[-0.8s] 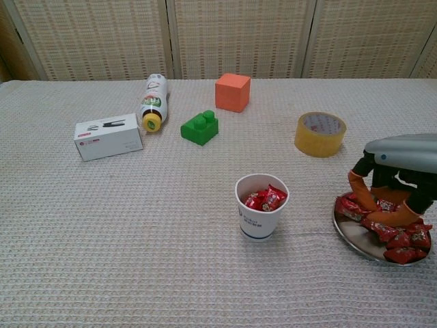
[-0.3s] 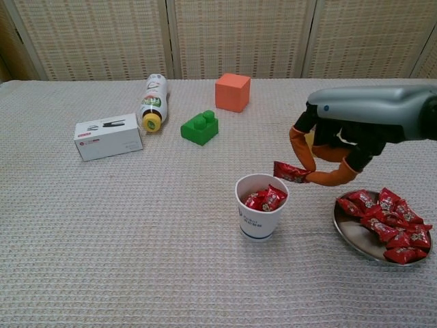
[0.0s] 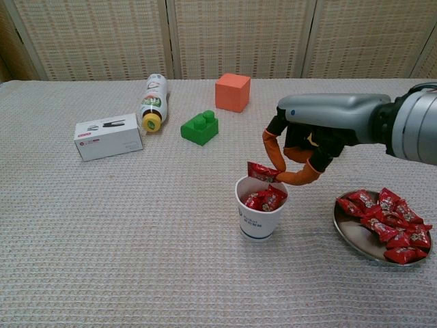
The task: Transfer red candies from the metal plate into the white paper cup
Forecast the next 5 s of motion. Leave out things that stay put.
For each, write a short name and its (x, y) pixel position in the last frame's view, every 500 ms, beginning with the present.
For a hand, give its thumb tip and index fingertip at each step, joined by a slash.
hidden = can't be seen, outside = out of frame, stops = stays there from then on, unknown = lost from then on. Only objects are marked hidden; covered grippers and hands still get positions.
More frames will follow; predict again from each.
red wrapped candy: (264, 173) (260, 200) stops
red wrapped candy: (350, 208) (350, 208) (350, 208) (350, 208) (351, 208) (355, 212) (364, 213) (333, 182) (292, 179) (281, 185) (265, 195)
robot hand with orange fingertips: (277, 178)/(282, 170) (277, 180)/(270, 172) (367, 210)/(343, 187) (382, 216)/(360, 196) (364, 213)/(350, 198) (362, 221)/(353, 207) (363, 220)/(367, 206) (335, 190)/(340, 180) (292, 189)/(300, 178) (287, 191)/(283, 178) (317, 181)/(294, 150)

